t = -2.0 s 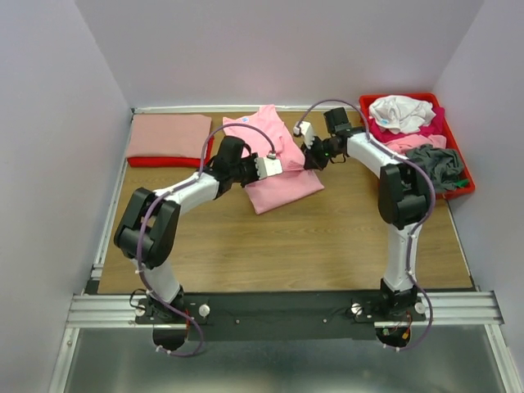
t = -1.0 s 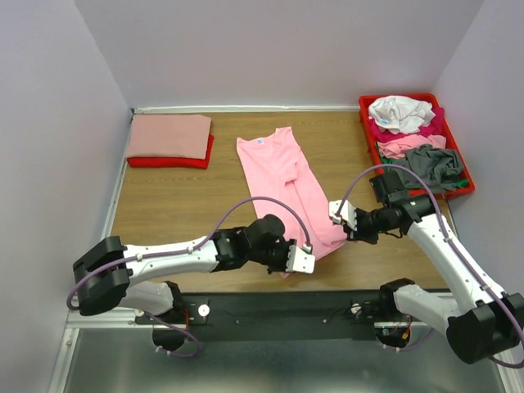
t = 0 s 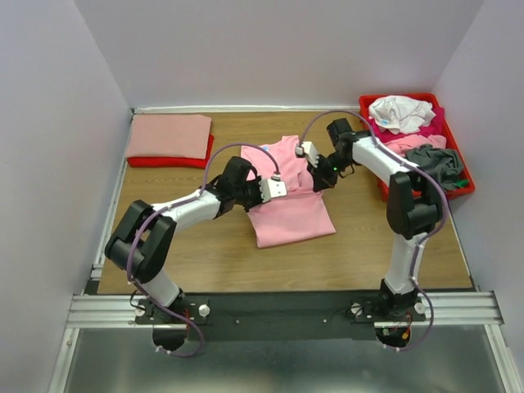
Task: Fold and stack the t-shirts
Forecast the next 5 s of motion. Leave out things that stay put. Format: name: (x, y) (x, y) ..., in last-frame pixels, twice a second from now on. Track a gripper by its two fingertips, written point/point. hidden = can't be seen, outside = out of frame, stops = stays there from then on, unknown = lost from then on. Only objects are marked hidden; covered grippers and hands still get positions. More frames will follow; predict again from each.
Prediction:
pink t-shirt: (287, 196) (287, 192) (287, 190) (287, 189) (287, 188) (287, 188) (287, 187) (285, 188) (288, 215) (287, 220) (279, 197)
robot's left gripper: (266, 199)/(266, 199) (266, 190)/(266, 190) (268, 183)/(269, 187) (240, 129)/(258, 150) (253, 186)/(261, 211) (269, 214)/(267, 235) (275, 219)/(271, 239) (270, 226)/(270, 226) (284, 257)/(284, 257) (283, 262)/(283, 262) (258, 192)/(258, 192)
robot's right gripper: (314, 191)/(314, 191) (311, 185)/(311, 185) (312, 183)/(312, 182) (311, 172)/(320, 163) (316, 205)/(318, 178) (324, 228)/(320, 205) (324, 227)/(320, 208) (322, 216)/(322, 216) (335, 236)/(335, 236) (330, 229)/(330, 229) (302, 174)/(302, 174)

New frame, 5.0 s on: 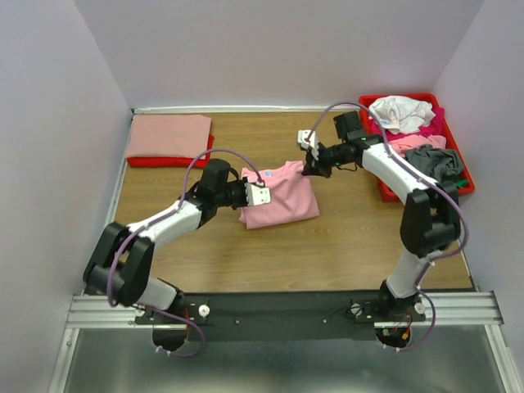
pink t-shirt: (279, 196) (276, 175) (277, 170) (284, 176) (293, 210) (297, 224) stops
robot's left gripper: (258, 192)/(258, 192) (260, 160)/(260, 160) (260, 157)/(260, 157) (277, 193)/(277, 193) (288, 247)/(288, 248) (284, 217)/(290, 247) (261, 235)/(272, 239) (257, 230)/(269, 231) (267, 221)/(274, 222) (267, 212)/(276, 215) (271, 214)/(277, 217)
robot's right gripper: (302, 174)/(302, 174) (300, 157)/(300, 157) (301, 153)/(301, 153) (314, 175)/(314, 175) (339, 234)/(339, 234) (345, 243)/(341, 222) (334, 237)/(333, 223) (321, 218)/(325, 205) stops

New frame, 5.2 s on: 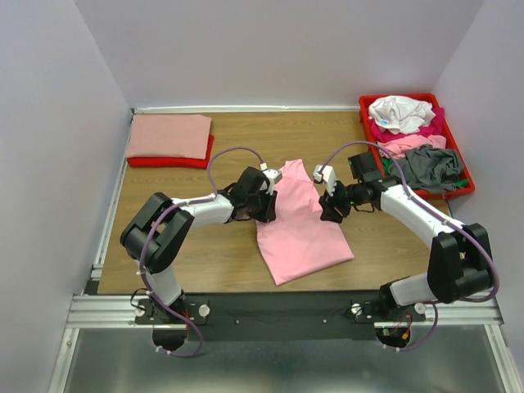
robot's left gripper: (271, 216)/(275, 217) (274, 217)/(274, 217) (283, 217)/(283, 217) (289, 216)/(289, 216) (293, 218)/(293, 218) (289, 211)/(289, 211) (280, 204)/(285, 207) (254, 142)/(278, 157) (296, 256)/(309, 283) (271, 268)/(288, 286) (271, 261)/(286, 276)
robot's right gripper: (321, 218)/(325, 206) (321, 218)/(326, 206) (322, 218)/(326, 206) (322, 218)/(326, 207) (322, 219)/(326, 207) (322, 219)/(327, 207) (322, 219)/(327, 207) (325, 217)/(330, 194) (341, 249)/(333, 223) (345, 256)/(335, 230) (346, 254)/(337, 229)

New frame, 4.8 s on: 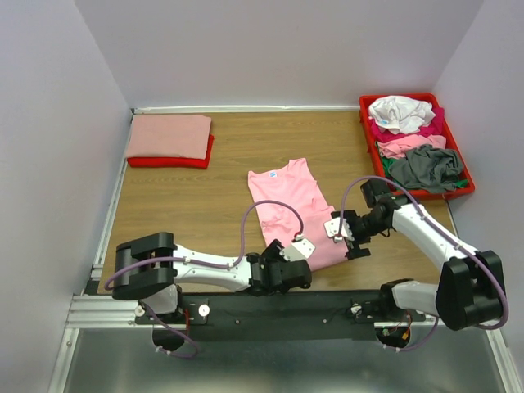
robot's left gripper: (269, 261)/(285, 276) (272, 263)/(287, 278) (280, 275)/(293, 292) (278, 271)/(290, 284) (278, 270)/(289, 282) (280, 269)/(292, 283) (282, 272)/(291, 283) (286, 272)/(296, 283) (281, 269)/(292, 279) (285, 271)/(286, 272) (285, 271)/(285, 271)
robot's right gripper: (345, 255)/(335, 229) (345, 255)/(336, 229) (345, 255)/(337, 229) (345, 255)/(337, 230) (345, 256)/(337, 231) (345, 257)/(337, 232) (345, 257)/(337, 232) (345, 257)/(337, 232) (345, 258)/(337, 233) (345, 257)/(338, 233) (349, 264)/(342, 241)

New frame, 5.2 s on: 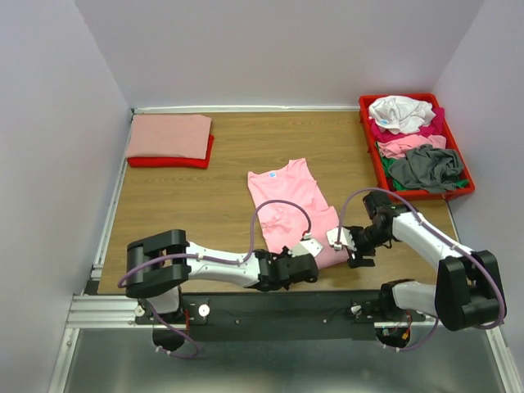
pink t-shirt: (299, 221) (297, 222) (293, 224) (292, 217) (290, 206) (290, 201) (292, 204) (292, 209) (291, 208) (290, 205) (289, 199)
robot's left gripper: (285, 272)/(285, 272) (285, 272)/(285, 272) (286, 279)/(286, 279) (282, 259)/(282, 259) (277, 223)/(277, 223) (284, 217)/(284, 217) (283, 222)/(283, 222) (282, 233)/(282, 233) (271, 210)/(271, 210) (260, 198)/(260, 198) (256, 186)/(256, 186)
robot's right gripper: (351, 267)/(344, 246) (345, 254)/(345, 254) (345, 249)/(345, 249) (341, 231)/(341, 231) (329, 202)/(329, 202) (326, 188)/(326, 188) (329, 187)/(329, 187) (329, 192)/(329, 192) (323, 184)/(323, 184) (314, 173)/(314, 173) (311, 168)/(311, 168)

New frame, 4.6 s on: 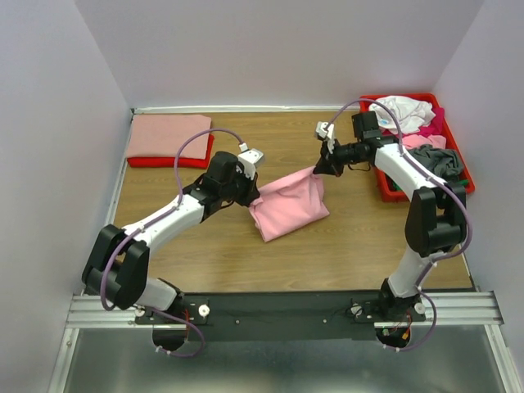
pink t-shirt: (290, 203) (289, 197) (288, 192) (288, 191) (288, 195) (292, 204) (297, 213) (299, 222) (298, 227) (295, 229) (288, 216)
robot's left gripper: (259, 194)/(259, 194) (256, 185)/(256, 185) (258, 179)/(258, 179) (258, 178)/(258, 178) (258, 184)/(258, 184) (268, 226)/(268, 226) (275, 242)/(275, 242) (277, 263)/(277, 263) (277, 274)/(277, 274) (277, 279)/(277, 279) (275, 265)/(275, 265)
robot's right gripper: (313, 171)/(313, 171) (311, 168)/(311, 168) (312, 163)/(312, 163) (312, 162)/(312, 162) (319, 169)/(319, 169) (333, 208)/(333, 208) (344, 242)/(344, 242) (346, 258)/(346, 258) (346, 262)/(346, 262) (344, 257)/(344, 257) (336, 229)/(336, 229)

